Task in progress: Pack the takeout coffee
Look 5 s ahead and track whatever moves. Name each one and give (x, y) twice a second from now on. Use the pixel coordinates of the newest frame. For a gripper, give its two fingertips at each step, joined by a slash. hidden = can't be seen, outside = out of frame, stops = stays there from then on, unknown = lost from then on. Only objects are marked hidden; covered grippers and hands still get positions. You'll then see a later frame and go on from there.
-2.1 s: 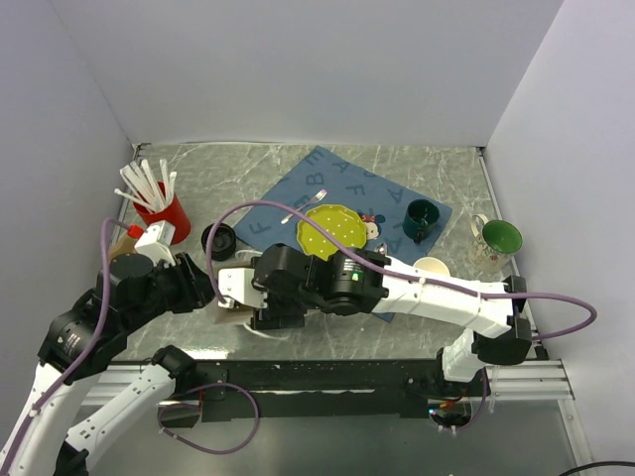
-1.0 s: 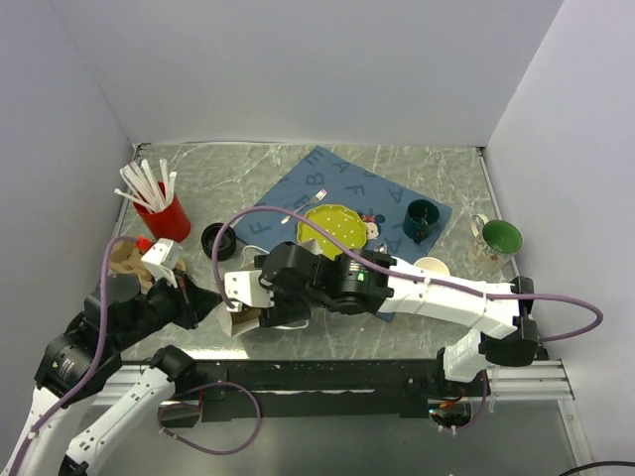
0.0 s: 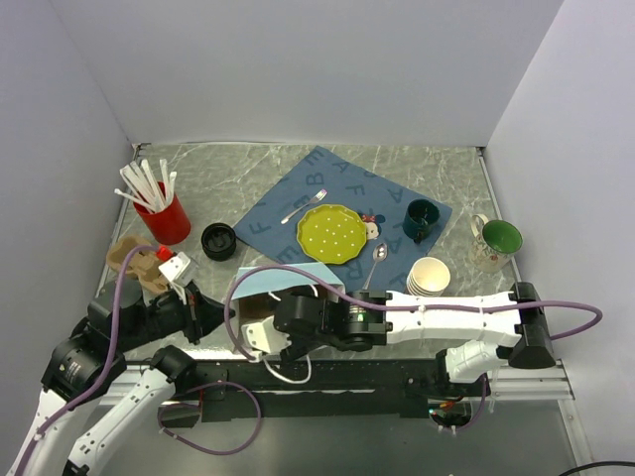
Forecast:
robot's right gripper: (301, 325)/(293, 295) (311, 315)/(304, 286) (314, 304)/(308, 276) (312, 308)/(307, 280) (310, 312)/(305, 283) (307, 310)/(302, 282) (305, 308)/(301, 280) (304, 310)/(300, 280) (303, 314)/(299, 279) (305, 312)/(301, 277) (307, 310)/(303, 275)

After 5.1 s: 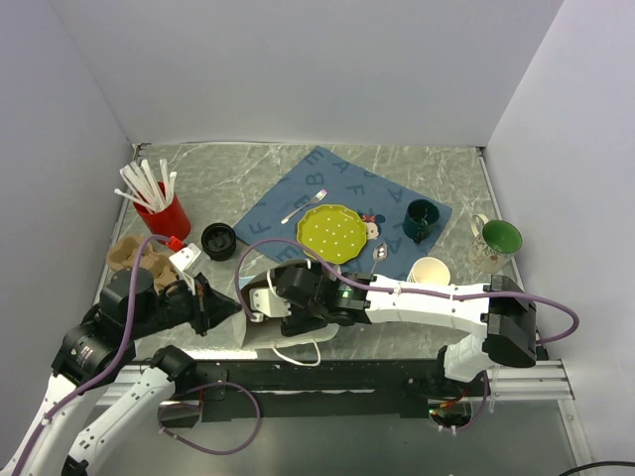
light blue paper bag: (287, 301) (287, 301) (288, 301) (288, 300) (288, 300) (287, 298) (286, 296) (283, 295) (280, 295) stops
robot's right gripper: (307, 310)/(303, 275) (307, 311)/(302, 275) (308, 311)/(303, 276) (308, 310)/(304, 274) (309, 311)/(304, 275) (308, 309)/(304, 273) (305, 304)/(301, 267) (302, 299)/(300, 262) (299, 296)/(298, 259) (295, 294)/(294, 259) (290, 294)/(291, 260)

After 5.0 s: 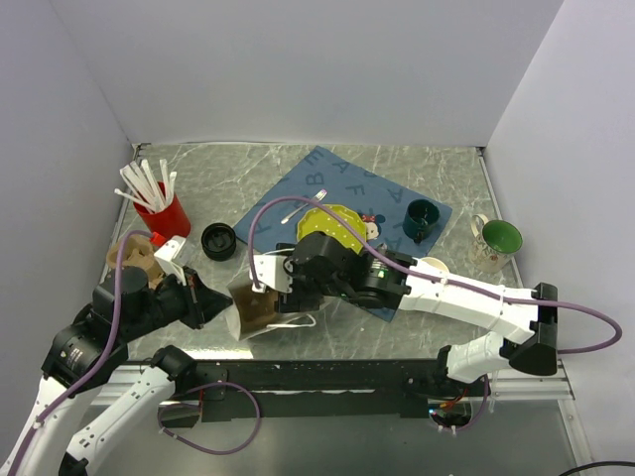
light blue paper bag: (277, 293) (276, 290) (278, 289) (276, 287) (274, 292) (272, 296) (268, 297) (270, 297) (269, 296) (265, 291) (262, 288)
coffee cup with black lid: hidden hidden (309, 284) (300, 285) (295, 292) (290, 299) (286, 297) (287, 297) (289, 296) (286, 292) (284, 290)
brown pulp cup carrier: (275, 298) (276, 294) (284, 284) (274, 289) (270, 298) (266, 307) (263, 309) (264, 309) (265, 308) hidden hidden
robot's left gripper: (232, 299)/(232, 299) (232, 293)/(232, 293) (228, 287)/(228, 287) (222, 285)/(222, 285) (218, 292)/(218, 292) (218, 297)/(218, 297) (213, 294)/(218, 293) (205, 290)/(221, 287) (202, 279)/(224, 274) (202, 261)/(227, 257) (193, 250)/(224, 247)
robot's right gripper: (290, 293)/(291, 260) (287, 290)/(289, 263) (276, 271)/(281, 245) (274, 273)/(280, 249) (271, 280)/(276, 256) (265, 285)/(270, 262) (263, 291)/(267, 270) (259, 288)/(262, 269) (258, 289)/(261, 272) (258, 287)/(260, 272) (252, 261)/(255, 249)

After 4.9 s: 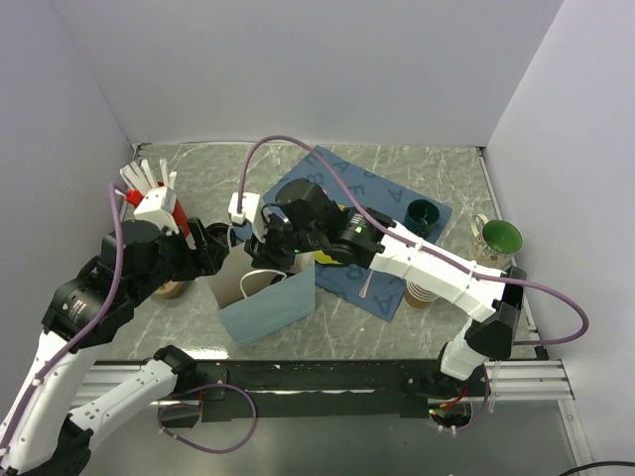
white wrapped straw: (142, 203) (142, 203) hidden (142, 203) (142, 203) (142, 203) (139, 197) (124, 184) (150, 159) (210, 187) (233, 249)
robot's left gripper: (197, 252)/(227, 249) (170, 229)/(210, 222) (142, 175)/(182, 156) (100, 204)/(115, 183) (108, 202)/(117, 184) (113, 200)/(120, 186) (113, 185)/(113, 184) (87, 165)/(87, 165) (89, 118)/(89, 118) (176, 162)/(176, 162) (195, 212)/(195, 212)
robot's right gripper: (252, 265)/(255, 252) (251, 235)/(257, 224) (273, 218)/(304, 191) (340, 270)/(359, 234) (342, 275)/(361, 238) (341, 275)/(360, 238) (342, 276)/(363, 238) (342, 273)/(364, 235) (353, 268)/(378, 236) (375, 260)/(405, 235) (378, 257)/(409, 234)

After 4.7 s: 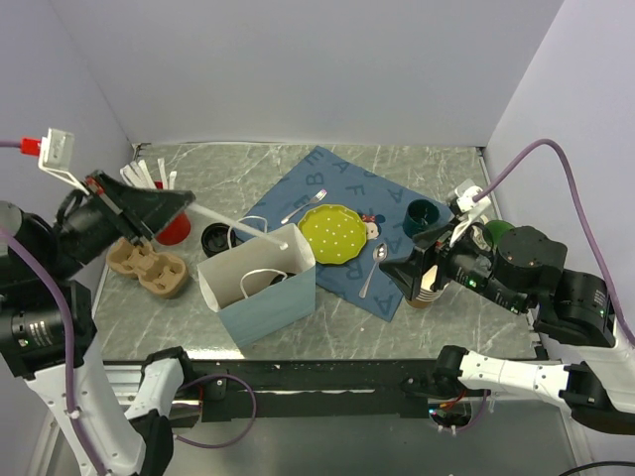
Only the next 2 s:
white wrapped straw: (235, 224) (231, 271) (228, 292) (227, 298) (227, 298)
robot's left gripper: (191, 191)/(191, 191) (194, 224)/(196, 224) (164, 226)/(193, 214) (193, 240)/(216, 241) (193, 251)/(219, 257)
robot's right gripper: (378, 260)/(409, 236) (375, 253)/(407, 229) (366, 250)/(399, 227) (351, 252)/(387, 241) (350, 259)/(384, 251)

